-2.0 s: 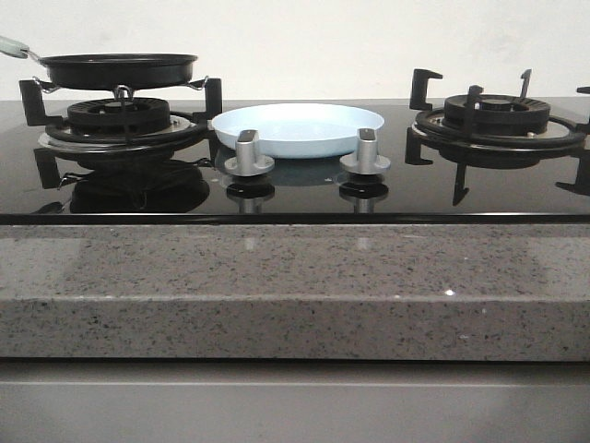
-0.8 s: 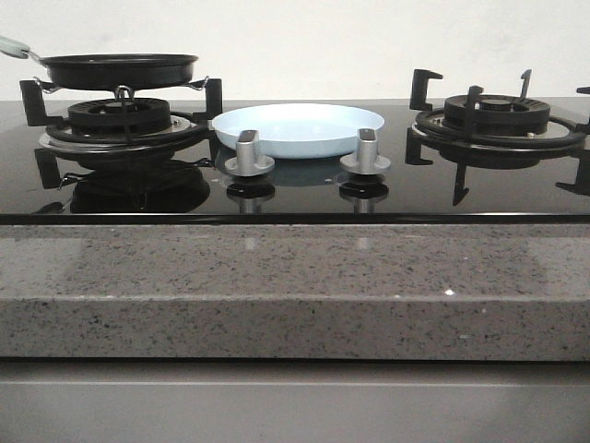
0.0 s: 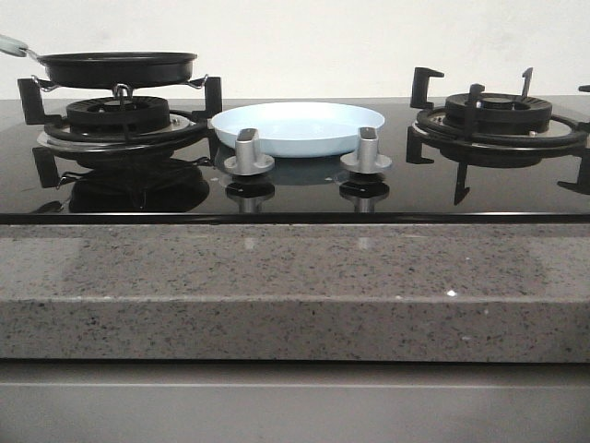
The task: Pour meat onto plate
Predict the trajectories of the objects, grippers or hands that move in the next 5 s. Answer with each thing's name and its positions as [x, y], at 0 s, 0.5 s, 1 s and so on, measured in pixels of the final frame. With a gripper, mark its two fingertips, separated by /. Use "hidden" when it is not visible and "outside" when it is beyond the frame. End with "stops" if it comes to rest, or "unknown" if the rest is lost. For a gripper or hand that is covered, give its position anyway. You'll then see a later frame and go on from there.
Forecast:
light blue plate: [298, 130] [298, 130] [298, 130] [298, 130] [298, 130] [298, 130] [298, 130] [298, 130] [299, 131] [305, 135] [310, 119]
robot's right gripper: outside outside outside outside outside outside [384, 13]/[439, 40] [365, 75]/[399, 89] [358, 113]/[390, 125] [371, 125]/[376, 127] [379, 111]/[381, 112]

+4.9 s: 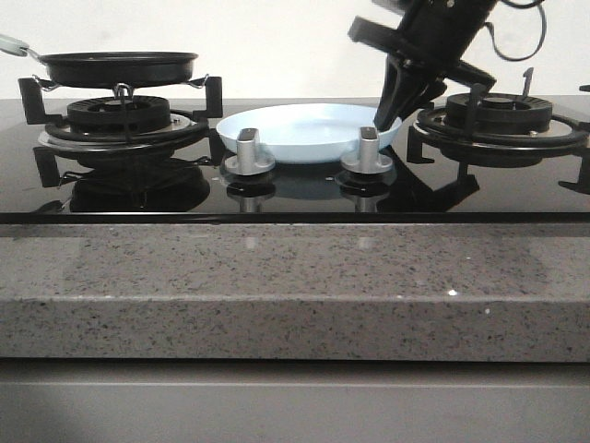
light blue plate: [309, 133] [315, 62] [290, 70] [302, 107] [306, 116] stops
robot's right gripper: [375, 121]/[378, 122] [387, 59]/[389, 60] [373, 49]/[375, 51] [397, 99]/[400, 100] stops

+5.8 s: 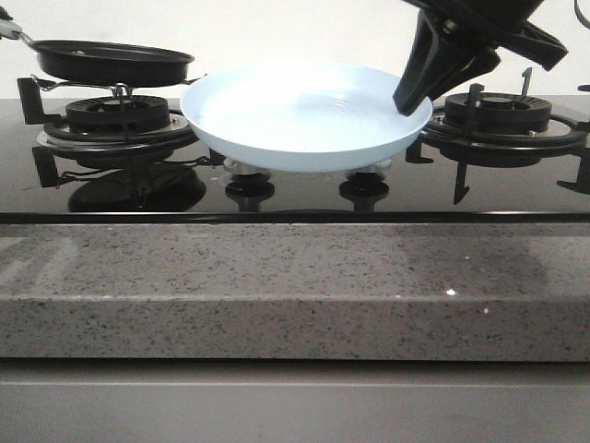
black frying pan: [110, 63] [111, 23] [181, 0] [241, 1] [273, 4] [276, 6] [279, 9] [278, 9] [271, 5] [265, 0] hidden
brown meat slices: [107, 63] hidden hidden hidden [276, 12] [274, 21] [273, 29] [285, 67] [301, 110] [302, 114] [301, 119]

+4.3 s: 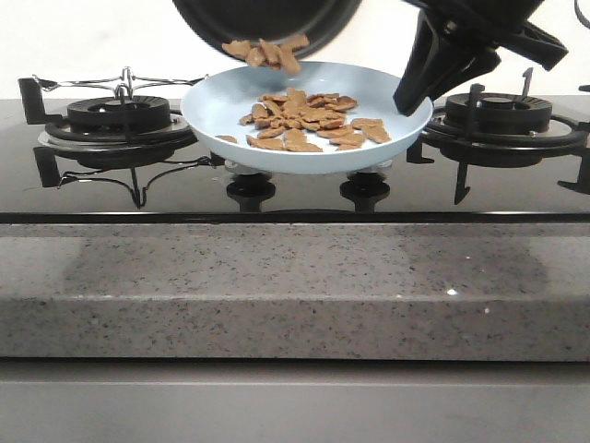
black frying pan: [265, 0] hidden hidden hidden [130, 20] [107, 58] [113, 69] stops

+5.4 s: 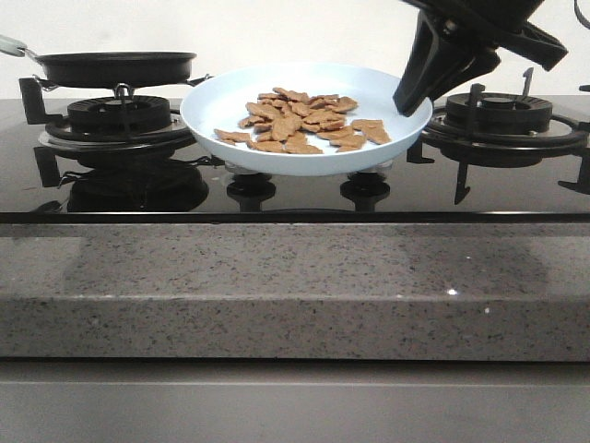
light blue plate: [306, 119] [306, 120] [305, 120] [303, 115] [299, 99] [297, 106] [296, 119] [295, 132] stops
brown meat slices: [301, 123] [301, 123] [301, 124] [299, 117] [297, 98] [296, 104] [297, 117] [298, 130] stops
robot's right gripper: [395, 97]/[398, 98] [395, 97]/[398, 98] [395, 97]/[398, 98] [401, 64]/[403, 65] [372, 73]/[375, 75] [365, 110]/[369, 112] [364, 104]/[379, 110] [406, 41]/[407, 41] outside outside outside

